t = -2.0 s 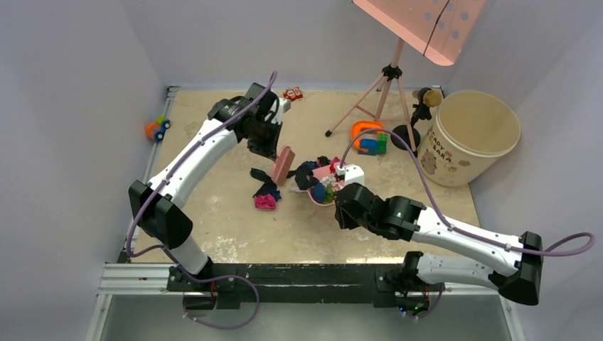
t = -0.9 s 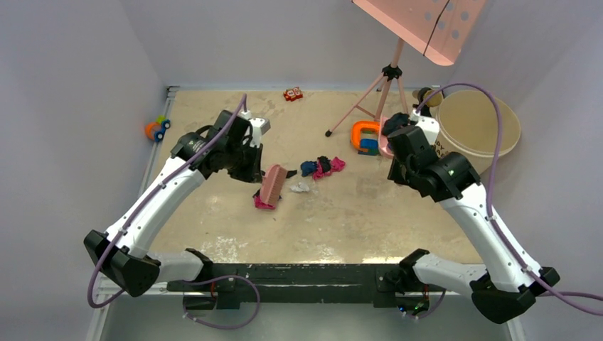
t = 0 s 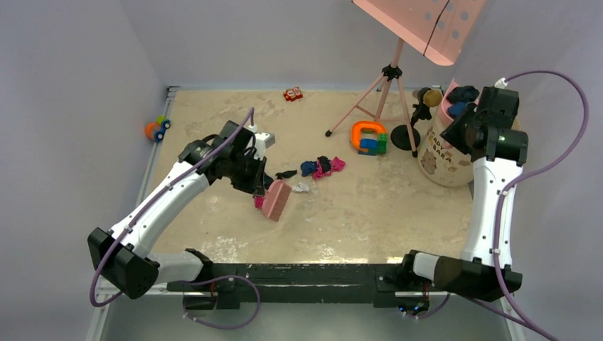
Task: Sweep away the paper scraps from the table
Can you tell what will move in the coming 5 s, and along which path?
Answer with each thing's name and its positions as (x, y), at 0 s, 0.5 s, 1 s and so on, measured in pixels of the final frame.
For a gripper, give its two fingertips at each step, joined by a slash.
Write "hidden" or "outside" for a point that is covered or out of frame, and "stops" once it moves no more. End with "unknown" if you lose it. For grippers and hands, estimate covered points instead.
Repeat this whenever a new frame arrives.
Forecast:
pink hand brush: (274, 198) (275, 196) (276, 195) (276, 195) (276, 195) (273, 192) (265, 185) (266, 177) (318, 163) (337, 154) (313, 157)
pink dustpan: (459, 107) (465, 98) (462, 106) (475, 97) (489, 88) (486, 89) (474, 91) (458, 98) (419, 133) (390, 151) (371, 151)
small black paper scrap: (286, 175) (286, 175) (286, 175) (286, 175) (286, 175) (286, 175) (286, 175) (286, 175) (286, 175) (281, 175) (266, 176)
blue paper scrap: (308, 168) (308, 168) (308, 168) (308, 168) (308, 168) (308, 168) (308, 168) (308, 168) (308, 168) (301, 169) (284, 172)
crumpled black paper scrap: (324, 164) (324, 164) (324, 164) (324, 164) (324, 164) (324, 164) (324, 164) (324, 164) (324, 164) (317, 166) (298, 172)
long magenta paper scrap: (329, 168) (329, 168) (329, 168) (329, 168) (329, 168) (329, 168) (329, 168) (329, 168) (327, 168) (320, 170) (303, 177)
large black paper scrap: (463, 94) (477, 90) (474, 118) hidden hidden hidden hidden hidden hidden hidden hidden
round blue paper scrap: (457, 109) (469, 102) (464, 118) hidden hidden hidden hidden hidden hidden hidden hidden
robot's left gripper: (262, 193)/(264, 193) (264, 190)/(265, 191) (264, 191)/(266, 191) (264, 191)/(266, 191) (265, 191)/(266, 191) (262, 188)/(264, 188) (257, 182)/(259, 183) (252, 178)/(253, 178) (309, 165)/(310, 165) (337, 143)/(338, 143) (312, 152)/(313, 152)
robot's right gripper: (445, 135)/(452, 139) (446, 118)/(449, 123) (442, 123)/(441, 129) (454, 108)/(449, 114) (465, 99)/(459, 103) (465, 98)/(459, 101) (474, 84)/(475, 89) (427, 132)/(432, 135) (397, 171)/(403, 174) (386, 179)/(392, 181) (374, 176)/(381, 177)

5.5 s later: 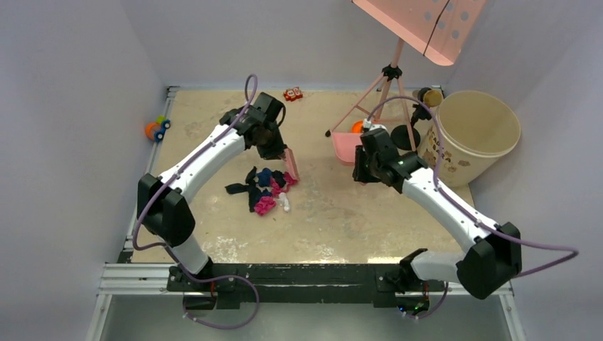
pink hand brush: (288, 161) hidden hidden (265, 152) (275, 162) (281, 168) (278, 169) (266, 167) (242, 161) (234, 178) (244, 184)
pink dustpan: (351, 152) (321, 184) (301, 214) (301, 222) (297, 205) (292, 202) (297, 201) (304, 196) (311, 184) (342, 161) (393, 137)
round magenta paper scrap: (265, 205) (265, 205) (265, 205) (265, 205) (264, 207) (262, 214) stops
small black paper scrap: (251, 176) (251, 176) (251, 176) (251, 178) (252, 183) (255, 186) stops
white paper scrap: (284, 202) (284, 202) (284, 202) (284, 200) (287, 196) (292, 200) (299, 201) (306, 197) (312, 186) (343, 166) (393, 146)
blue paper scrap: (265, 176) (265, 176) (265, 176) (265, 177) (268, 182) (269, 190) (277, 190) (285, 183) (290, 169) (325, 142) (384, 114)
crumpled black paper scrap: (278, 178) (278, 178) (278, 178) (279, 178) (284, 179) (287, 184) (293, 184) (299, 179) (306, 165) (342, 143) (400, 123)
long magenta paper scrap: (284, 184) (284, 184) (284, 184) (284, 184) (284, 186) (282, 194) (290, 194) (298, 188) (305, 173) (338, 152) (390, 131)
robot's left gripper: (282, 157)/(284, 156) (255, 121)/(256, 121) (248, 133)/(249, 134) (265, 146)/(266, 147) (275, 155)/(275, 156) (279, 159)/(280, 160) (278, 160)/(279, 161) (266, 157)/(267, 158) (240, 153)/(242, 154) (228, 177)/(230, 178) (239, 182)/(240, 183)
robot's right gripper: (355, 175)/(362, 175) (333, 201)/(339, 199) (324, 233)/(329, 229) (324, 240)/(329, 236) (317, 221)/(322, 217) (316, 217)/(320, 213) (321, 216)/(326, 212) (324, 214)/(329, 211) (329, 204)/(334, 201) (357, 181)/(364, 179) (399, 167)/(407, 167)

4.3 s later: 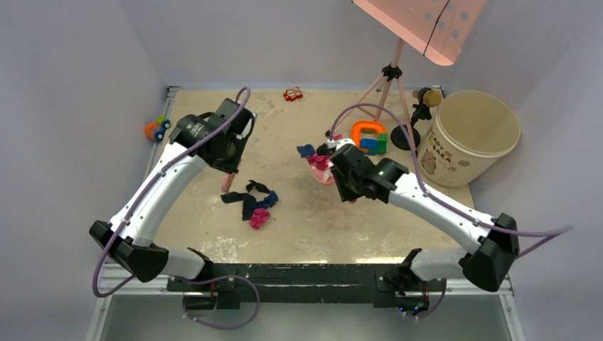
pink hand brush: (231, 176) (241, 182) (248, 183) (247, 181) (246, 181) (245, 180) (243, 178) hidden hidden hidden (227, 187)
pink dustpan: (325, 170) (376, 145) (419, 121) (456, 98) (462, 92) (479, 95) (498, 75) (456, 75) (370, 127) (311, 192) (298, 216)
white paper scrap: (327, 173) (376, 153) (416, 133) (451, 111) hidden hidden hidden hidden hidden hidden hidden
blue paper scrap: (305, 151) (365, 123) (415, 100) (460, 79) (479, 96) hidden hidden hidden hidden hidden hidden
crumpled black paper scrap: (322, 150) (380, 130) (428, 113) (468, 98) hidden hidden hidden hidden hidden hidden hidden
long magenta paper scrap: (320, 159) (372, 138) (415, 117) (456, 96) (472, 104) hidden hidden hidden hidden hidden hidden
robot's left gripper: (228, 169)/(229, 169) (236, 180)/(237, 180) (241, 182)/(242, 183) (240, 180)/(241, 181) (239, 181)/(240, 182) (238, 181)/(240, 182) (237, 180)/(238, 181) (223, 173)/(225, 173) (209, 169)/(211, 169) (218, 176)/(220, 176) (227, 181)/(228, 181)
robot's right gripper: (343, 193)/(349, 190) (387, 170)/(395, 170) (418, 154)/(426, 156) (443, 126)/(448, 130) (440, 112)/(440, 118) (454, 105)/(450, 109) (459, 99)/(455, 102) (425, 107)/(429, 108) (335, 159)/(341, 157) (328, 216)/(333, 212) (324, 239)/(328, 234)

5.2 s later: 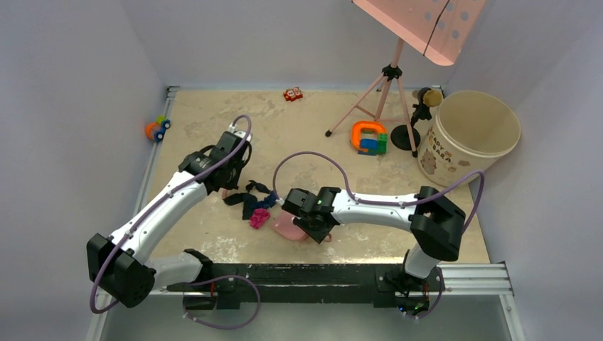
pink hand brush: (227, 187) (228, 187) (229, 187) (229, 188) (229, 188) (230, 188) (232, 189) (236, 189) (244, 188) (252, 186) (260, 190)
pink dustpan: (293, 226) (287, 223) (289, 219) (288, 219) (287, 219) (286, 219) (279, 231) (274, 230) (272, 220) (272, 213) (275, 207)
long black paper scrap: (242, 203) (242, 203) (242, 203) (242, 203) (242, 202) (242, 202) (243, 202) (245, 200) (251, 200) (260, 200) (272, 201)
robot's left gripper: (226, 180)/(228, 181) (227, 179)/(229, 180) (227, 180)/(229, 180) (228, 179)/(229, 180) (228, 180)/(230, 180) (229, 180)/(230, 181) (229, 181)/(231, 182) (235, 181)/(237, 182) (240, 179)/(241, 179) (245, 180)/(246, 181) (254, 187)/(255, 187)
robot's right gripper: (319, 238)/(323, 233) (311, 240)/(321, 228) (309, 238)/(324, 224) (305, 246)/(317, 235) (305, 240)/(314, 233) (309, 240)/(314, 236) (306, 246)/(310, 240) (293, 236)/(297, 231) (303, 233)/(307, 228) (296, 221)/(300, 215) (298, 219)/(302, 214)

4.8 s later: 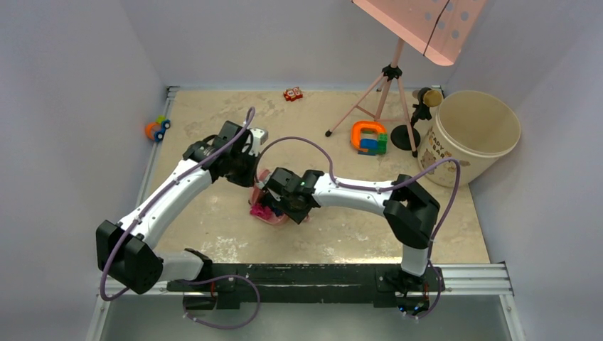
pink hand brush: (257, 187) (263, 186) (259, 174) (246, 170) (242, 179) (251, 182) (254, 184) stops
pink dustpan: (273, 209) (279, 205) (288, 200) (311, 182) (360, 149) (419, 124) (437, 109) (451, 97) (465, 91) (477, 94) (486, 97)
round magenta paper scrap: (261, 211) (275, 211) (285, 204) (308, 185) (356, 150) (413, 124) (436, 109) (456, 98) (472, 91) hidden hidden
long black paper scrap: (266, 200) (278, 199) (284, 189) (306, 167) (360, 132) (423, 106) (443, 102) (460, 104) (466, 106) hidden hidden
navy paper scrap: (275, 208) hidden hidden (317, 177) (367, 143) (426, 119) (447, 111) (465, 106) hidden hidden hidden
small black paper scrap: hidden hidden hidden (316, 165) (367, 131) (421, 99) hidden hidden hidden hidden hidden
robot's left gripper: (252, 184)/(253, 184) (256, 180)/(258, 180) (251, 171)/(252, 172) (231, 167)/(233, 167) (235, 179)/(236, 179) (242, 182)/(243, 182) (245, 184)/(247, 184) stops
robot's right gripper: (297, 218)/(301, 213) (304, 218)/(308, 213) (310, 219)/(315, 215) (324, 207)/(330, 203) (373, 177)/(380, 176) (422, 156)/(430, 158) (435, 129)/(441, 133) (441, 111)/(443, 116) (447, 111)/(445, 116) (452, 113)/(449, 116) (455, 116)/(451, 117)

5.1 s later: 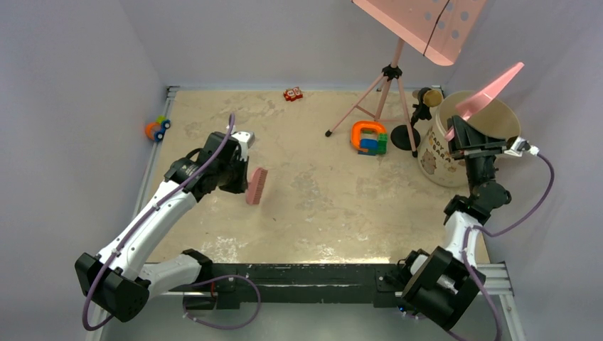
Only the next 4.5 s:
pink hand brush: (253, 187) (253, 187) (253, 187) (255, 186) (258, 184) (261, 178) (265, 173) stops
pink dustpan: (486, 97) (486, 88) (460, 75) (384, 115) (330, 152) (328, 153) stops
robot's left gripper: (245, 185)/(246, 186) (245, 185)/(246, 186) (245, 186)/(246, 186) (243, 184)/(244, 185) (250, 185)/(251, 185) (260, 181)/(261, 181) (276, 163)/(278, 163) (229, 166)/(259, 163) (188, 179)/(219, 173) (195, 187)/(225, 188)
robot's right gripper: (454, 117)/(451, 118) (451, 120)/(448, 124) (439, 110)/(445, 111) (355, 148)/(361, 147) (339, 176)/(345, 175) (324, 154)/(349, 151) (341, 159)/(369, 156) (345, 156)/(374, 154) (376, 157)/(405, 157) (386, 167)/(413, 169)

